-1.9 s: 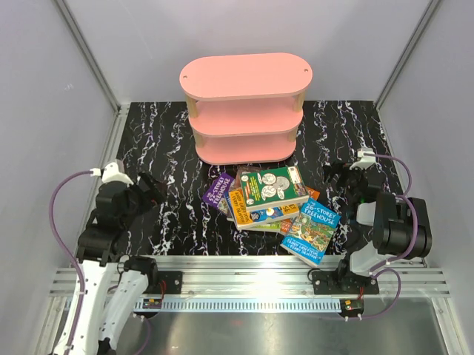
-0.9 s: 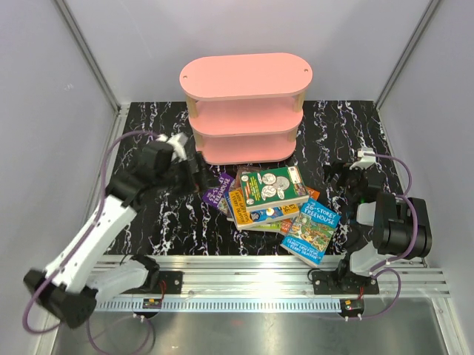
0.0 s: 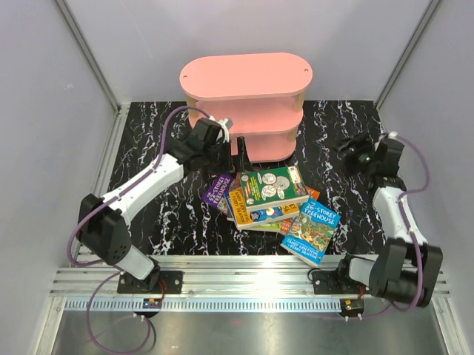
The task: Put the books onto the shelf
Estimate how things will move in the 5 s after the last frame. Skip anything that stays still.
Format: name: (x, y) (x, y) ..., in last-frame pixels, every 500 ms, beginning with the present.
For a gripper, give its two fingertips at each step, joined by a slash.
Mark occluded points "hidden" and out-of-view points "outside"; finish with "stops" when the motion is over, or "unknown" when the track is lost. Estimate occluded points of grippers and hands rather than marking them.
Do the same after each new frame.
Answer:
green book with coins on the cover: (274, 188) (274, 188) (275, 188) (272, 188) (270, 187) (267, 188) (260, 169) (235, 98) (218, 59) (210, 61) (210, 69)
robot's left gripper: (231, 172)/(253, 170) (230, 185)/(252, 185) (234, 186)/(255, 186) (232, 186)/(254, 187) (239, 155)/(258, 164) (250, 178)/(255, 182) (252, 181)/(254, 182) (226, 108)/(231, 108) (199, 45)/(202, 42) (194, 65)/(196, 62) (190, 75)/(197, 65)
robot's right gripper: (327, 142)/(333, 158) (303, 174)/(309, 195) (294, 182)/(301, 200) (299, 180)/(302, 184) (295, 172)/(296, 175) (293, 175)/(294, 178) (293, 170)/(294, 173) (303, 142)/(316, 154) (300, 163)/(314, 177) (299, 164)/(314, 177) (299, 169)/(313, 183)

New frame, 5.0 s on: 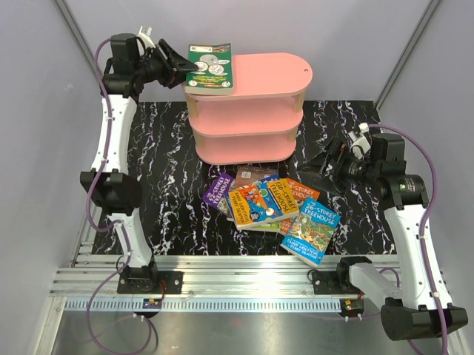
yellow 130-Storey Treehouse book: (264, 203) (264, 203) (263, 203) (262, 203) (261, 203) (265, 196) (260, 192) (258, 189) (245, 145) (228, 86) (212, 33)
robot's left gripper: (191, 75)/(197, 66) (170, 86)/(186, 68) (153, 154)/(173, 137) (161, 177)/(181, 164) (165, 179)/(186, 167) (178, 173)/(199, 165) (214, 155)/(227, 157) (236, 170)/(242, 175) (240, 186)/(241, 187) (235, 136)/(237, 137) (194, 37)/(195, 35)
robot's right gripper: (298, 169)/(313, 182) (298, 173)/(312, 187) (292, 200)/(306, 219) (288, 207)/(299, 227) (286, 198)/(291, 208) (291, 192)/(292, 195) (288, 176)/(289, 177) (287, 174)/(288, 175) (286, 169)/(287, 171) (293, 158)/(307, 170) (295, 188)/(307, 203)

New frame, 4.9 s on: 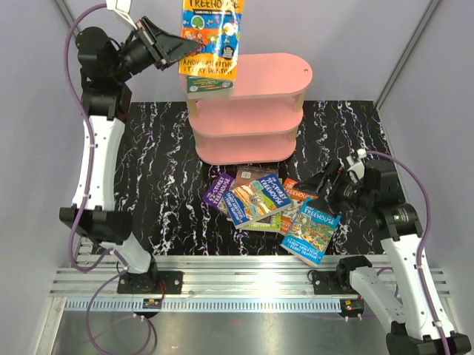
yellow 130-Storey Treehouse book: (212, 31) (211, 43) (210, 55) (208, 63) (205, 65) (194, 74) (188, 80) (186, 129) (184, 168) (183, 174) (183, 174)
robot's left gripper: (195, 43)/(196, 41) (194, 47)/(195, 43) (197, 70)/(198, 66) (195, 72)/(198, 66) (177, 76)/(190, 57) (158, 103)/(176, 86) (148, 110)/(164, 93) (168, 82)/(176, 69) (159, 154)/(176, 137) (169, 183)/(179, 162) (208, 177)/(225, 165)
robot's right gripper: (295, 186)/(307, 201) (295, 188)/(307, 204) (293, 188)/(305, 204) (292, 189)/(305, 205) (292, 191)/(305, 205) (291, 191)/(304, 206) (288, 198)/(300, 214) (290, 202)/(302, 217) (287, 203)/(300, 219) (286, 203)/(299, 218) (283, 198)/(300, 213)

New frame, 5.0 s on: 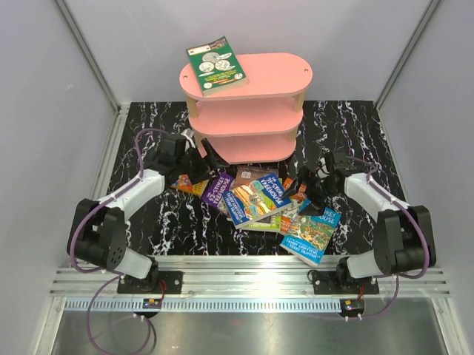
dark blue 91-Storey Treehouse book: (257, 200) (255, 205) (255, 206) (256, 200) (254, 194) (255, 149) (239, 54) (224, 31) (218, 40) (216, 47) (219, 51)
dark brown paperback book: (256, 196) (258, 201) (261, 204) (265, 206) stops
robot's left gripper: (212, 176)/(228, 165) (243, 189)/(260, 183) (237, 198)/(254, 193) (233, 181)/(248, 180) (246, 189)/(248, 189) (242, 157)/(245, 158) (225, 21)/(228, 18) (210, 42)/(211, 37) (205, 45)/(206, 40) (204, 53)/(205, 48) (202, 59)/(208, 35)
robot's right gripper: (282, 198)/(299, 213) (272, 195)/(282, 205) (277, 201)/(281, 204) (274, 179)/(278, 182) (276, 180)/(279, 182) (274, 171)/(289, 183) (286, 187)/(303, 199) (289, 189)/(308, 200) (289, 189)/(308, 200) (288, 191)/(307, 202) (288, 194)/(307, 205)

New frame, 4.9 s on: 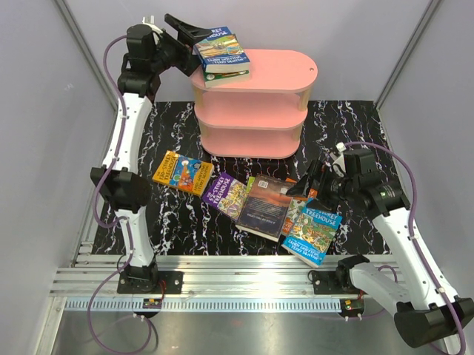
dark blue 91-Storey Treehouse book: (219, 50) (217, 53) (215, 55) (214, 55) (214, 55) (218, 55) (224, 54) (229, 54) stops
robot's left gripper: (203, 56)/(208, 32) (195, 67)/(201, 43) (191, 71)/(197, 47) (171, 47)/(171, 44) (177, 50)/(177, 48) (187, 51)/(187, 50) (198, 48)/(198, 46) (207, 44)/(207, 42) (167, 32)/(167, 27) (155, 124)/(164, 104) (185, 172)/(201, 159)
robot's right gripper: (288, 193)/(307, 204) (288, 197)/(306, 208) (288, 197)/(307, 208) (288, 198)/(307, 209) (287, 196)/(306, 208) (287, 196)/(307, 207) (288, 195)/(309, 204) (289, 195)/(309, 204) (289, 194)/(309, 203) (279, 206)/(298, 218) (271, 208)/(284, 219)

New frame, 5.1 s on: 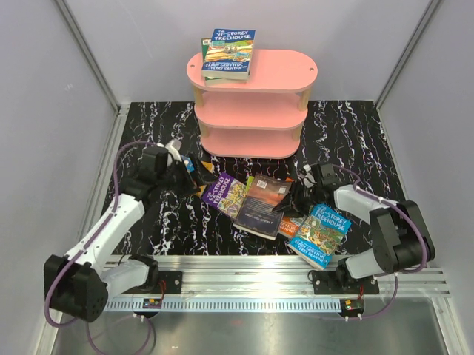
dark brown paperback book: (263, 206) (276, 215) (272, 194) (268, 178) (266, 167) (264, 159) (262, 155) (252, 153) (244, 136) (230, 123) (222, 113)
robot's left gripper: (200, 189)/(217, 179) (219, 204)/(235, 198) (235, 205)/(250, 202) (233, 199)/(250, 189) (235, 191)/(248, 178) (240, 169)/(246, 161) (246, 156)/(248, 152) (228, 150)/(230, 147) (225, 132)/(226, 129) (211, 116)/(211, 113) (208, 118)/(208, 114)
robot's right gripper: (275, 212)/(278, 215) (286, 218)/(290, 221) (280, 197)/(283, 201) (273, 179)/(275, 183) (272, 173)/(272, 177) (272, 162)/(271, 167) (271, 158)/(270, 163) (273, 144)/(270, 167) (275, 151)/(273, 172) stops

